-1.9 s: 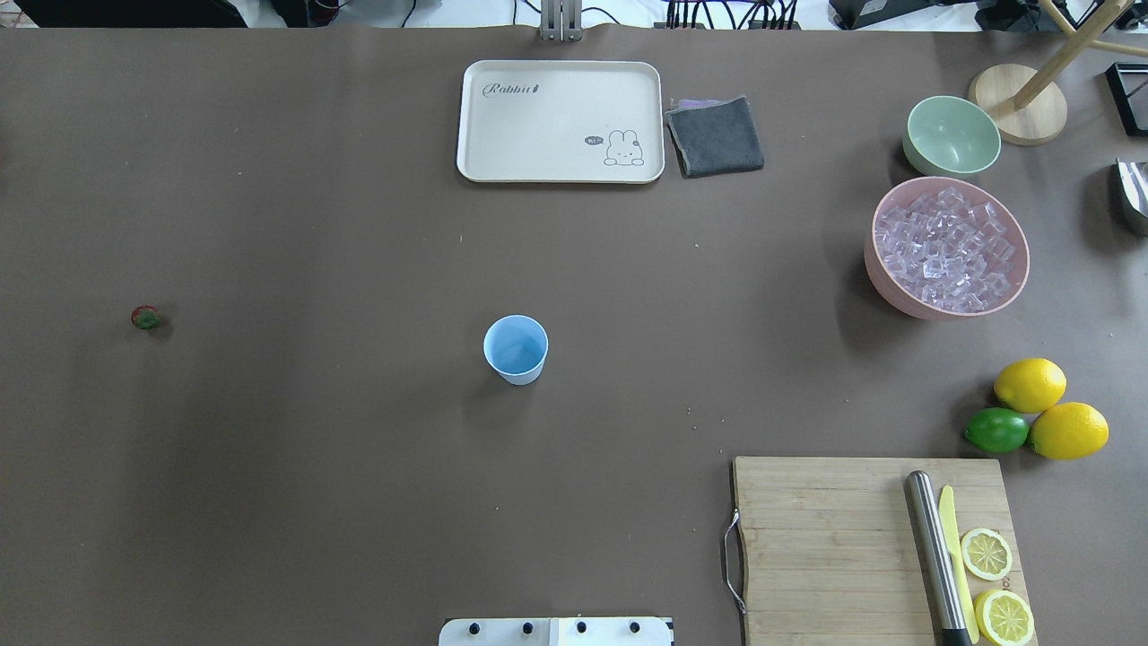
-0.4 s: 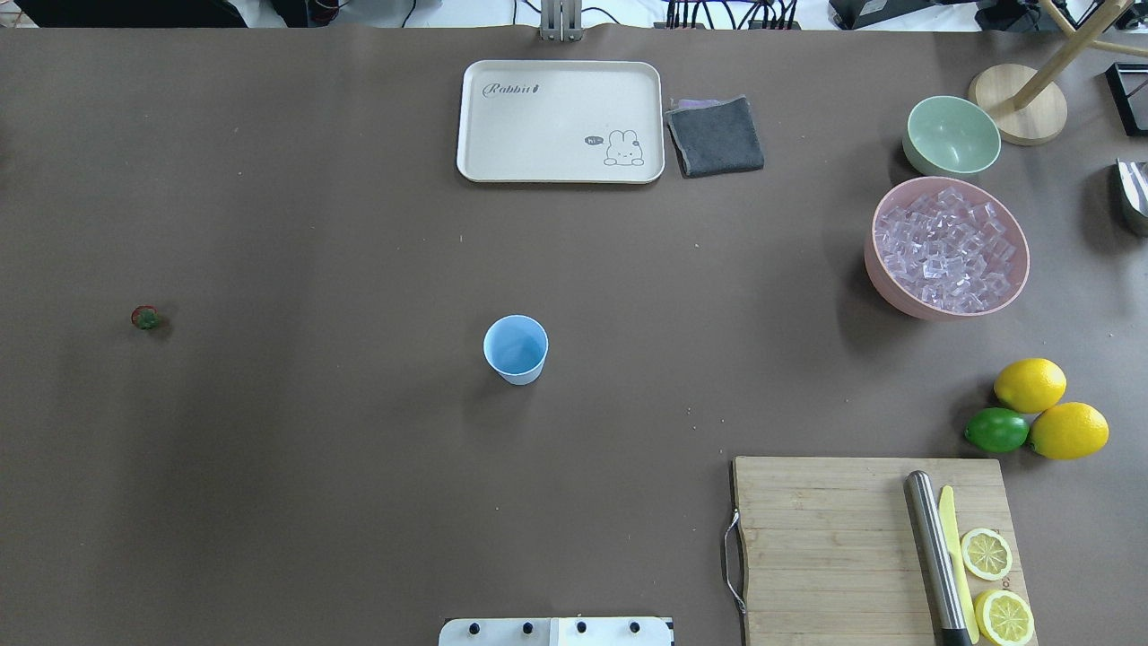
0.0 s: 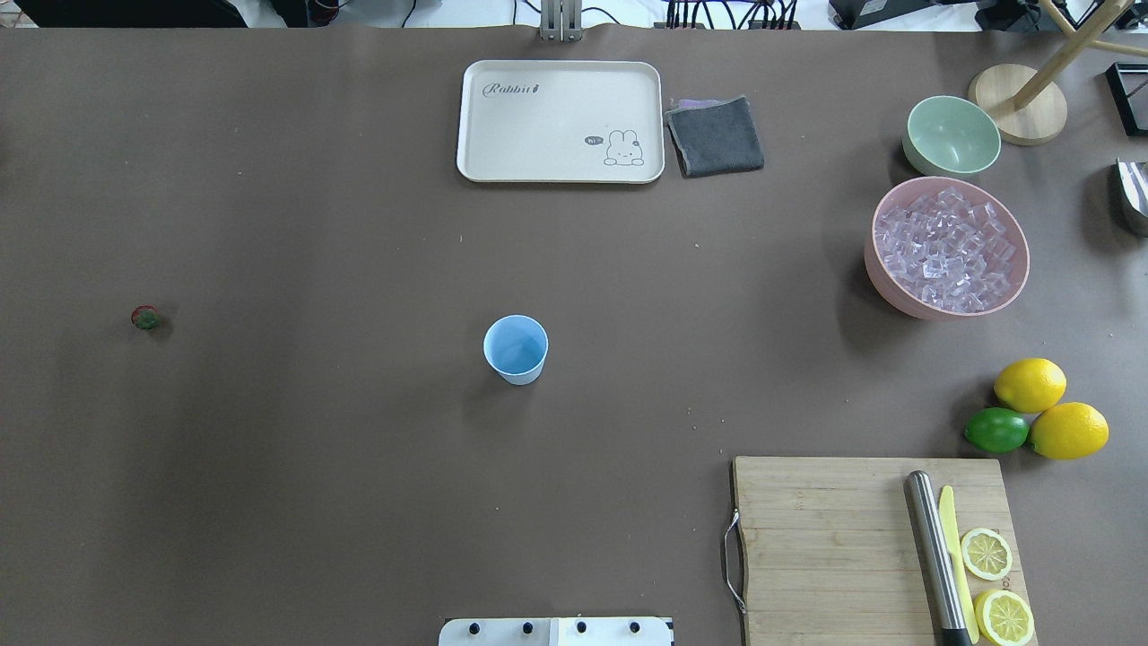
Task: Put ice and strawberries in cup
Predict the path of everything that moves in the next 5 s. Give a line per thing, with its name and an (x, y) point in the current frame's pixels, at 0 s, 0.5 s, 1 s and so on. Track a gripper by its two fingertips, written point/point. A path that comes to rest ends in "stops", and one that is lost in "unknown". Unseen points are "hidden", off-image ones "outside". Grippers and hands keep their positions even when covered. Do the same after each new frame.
robot's right gripper: outside outside outside outside outside (1057, 197)/(1131, 188) (975, 211)/(1048, 202) (935, 233)/(1007, 222) (915, 247)/(986, 232) (917, 260)/(982, 245) (917, 269)/(978, 255)

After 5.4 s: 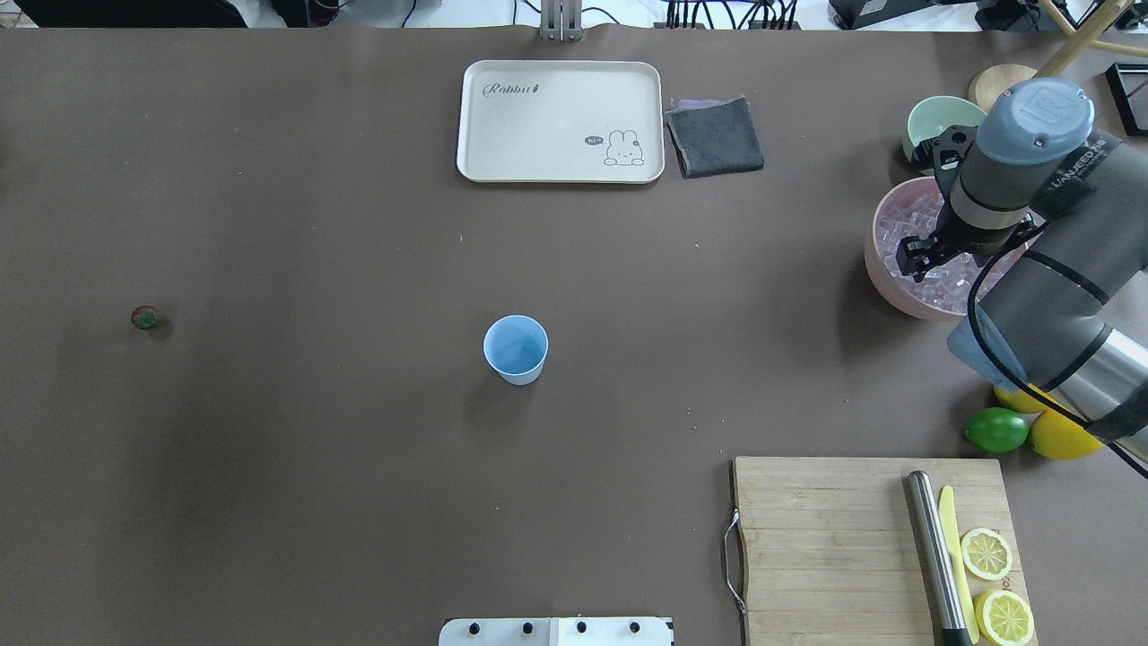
clear ice cube: (915, 264) (916, 265) (916, 255) (939, 201) (806, 202) (709, 205) hidden hidden hidden (518, 364) (518, 364)
robot's right gripper: (916, 275)/(974, 261) (922, 275)/(958, 267) (921, 265)/(953, 258) (931, 214)/(964, 207) (839, 169)/(874, 168) (607, 240)/(642, 247) (503, 314)/(538, 320) (496, 314)/(530, 320) (486, 317)/(537, 326) (477, 304)/(552, 319) (653, 211)/(729, 210)

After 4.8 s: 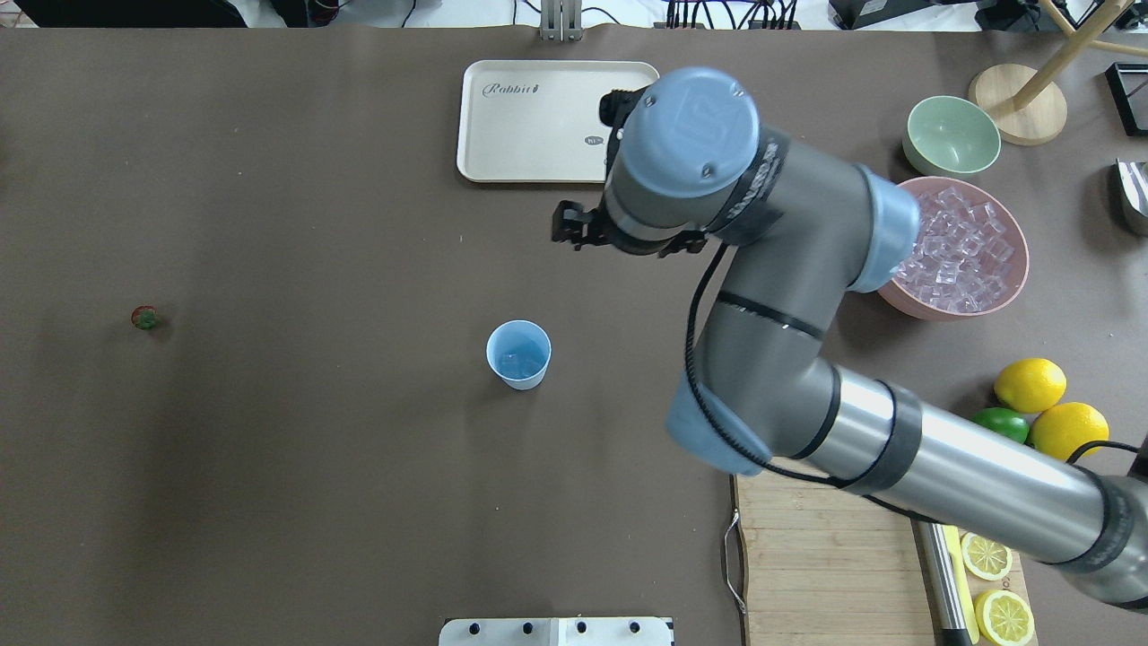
robot's right gripper: (581, 242)/(657, 249) (805, 183)/(881, 168) (919, 203)/(990, 183) (961, 211)/(1031, 191) (954, 228)/(1004, 214) (925, 240)/(965, 225) (928, 259)/(969, 239) (928, 272)/(966, 253) (931, 282)/(969, 264) (922, 288)/(956, 271) (926, 287)/(950, 275)

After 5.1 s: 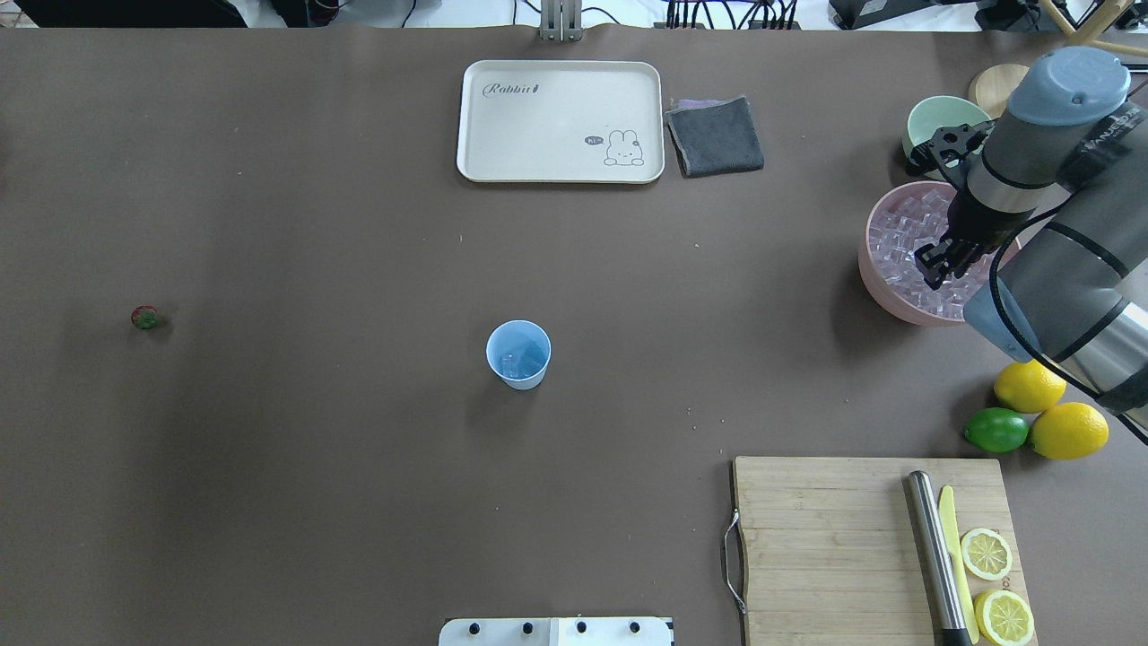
clear ice cube: (929, 276) (937, 231) (818, 208) (676, 242) (586, 301) (521, 345) (517, 352) stops
robot's left gripper: outside outside outside outside outside outside outside outside outside (9, 153)/(68, 167) (53, 212)/(111, 229)
robot's right gripper: (930, 283)/(950, 273) (939, 243)/(960, 234) (845, 185)/(871, 181) (578, 296)/(607, 299) (523, 335)/(550, 338) (513, 342)/(540, 345) (480, 335)/(525, 345) (465, 304)/(539, 325) (593, 255)/(671, 276) (743, 206)/(820, 213) (789, 200)/(863, 204)

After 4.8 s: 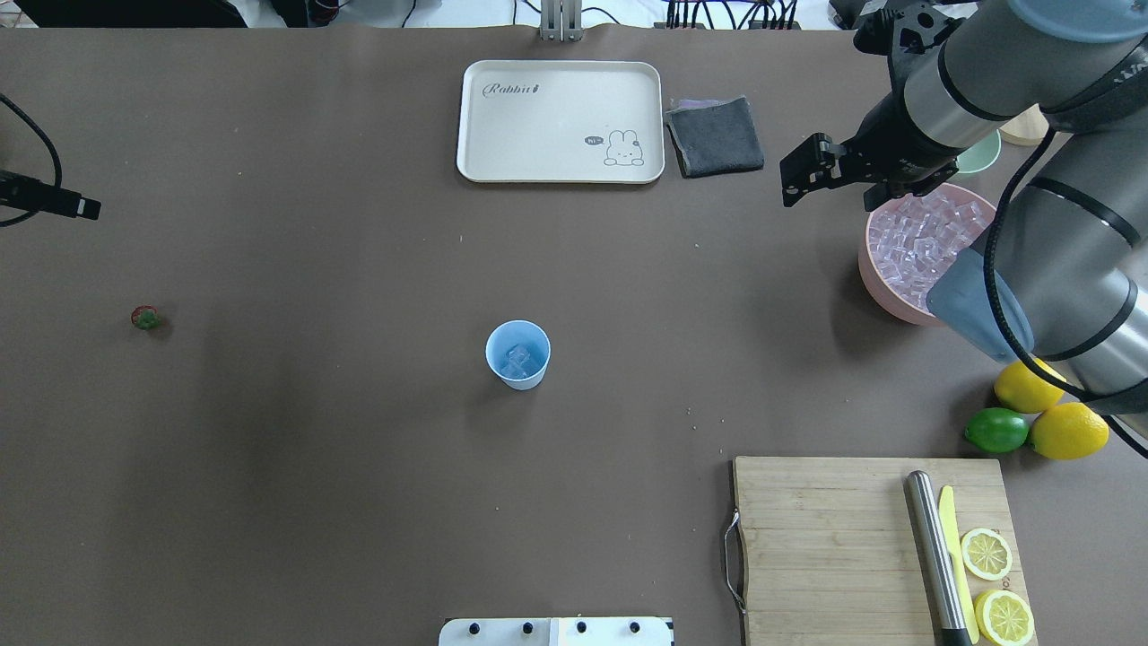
red strawberry: (147, 318) (147, 318) (147, 318) (147, 318) (147, 318) (150, 297) (186, 225) (336, 157) (499, 285) (513, 320) (515, 333)
robot's left gripper: (38, 196)/(96, 211) (72, 237)/(131, 255) (103, 278)/(159, 297) (116, 296)/(170, 315) (127, 304)/(172, 321) (145, 308)/(166, 315) (165, 211)/(186, 217) (325, 150)/(351, 149) (479, 277)/(506, 276) (496, 309)/(521, 309) (498, 321)/(523, 321)

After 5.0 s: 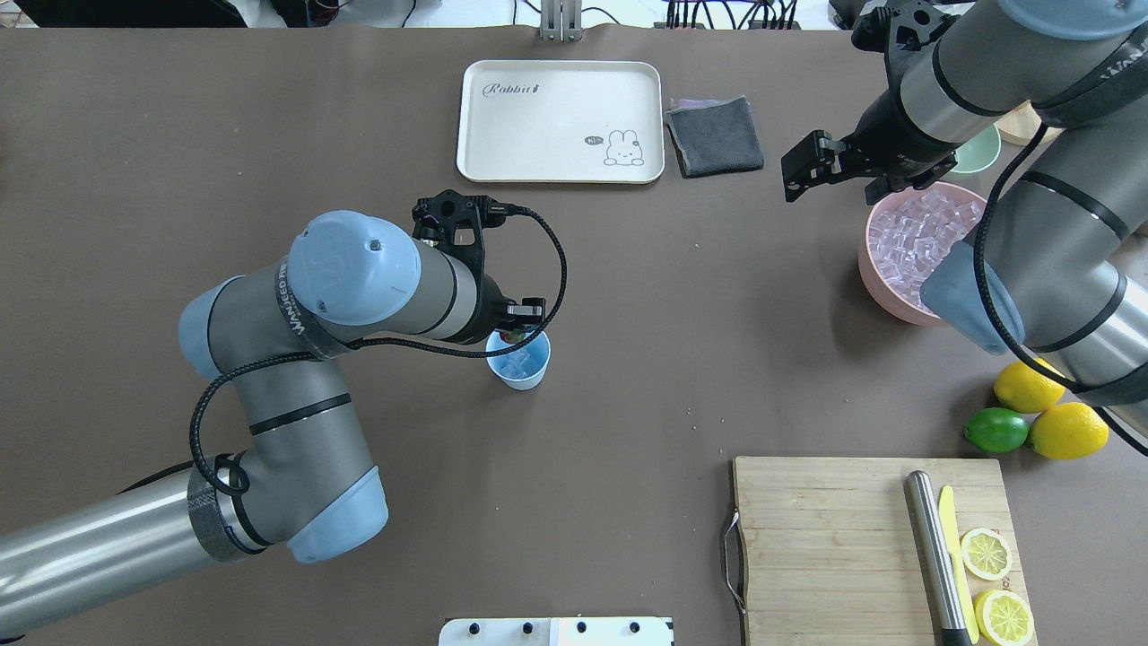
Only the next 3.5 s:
robot's left gripper: (498, 321)/(523, 321) (495, 329)/(549, 327) (435, 252)/(502, 259) (272, 155)/(338, 167) outside outside outside outside
robot's right gripper: (789, 195)/(862, 197) (790, 194)/(864, 197) (793, 194)/(867, 197) (830, 180)/(905, 182) (1024, 185)/(1096, 179) outside outside outside

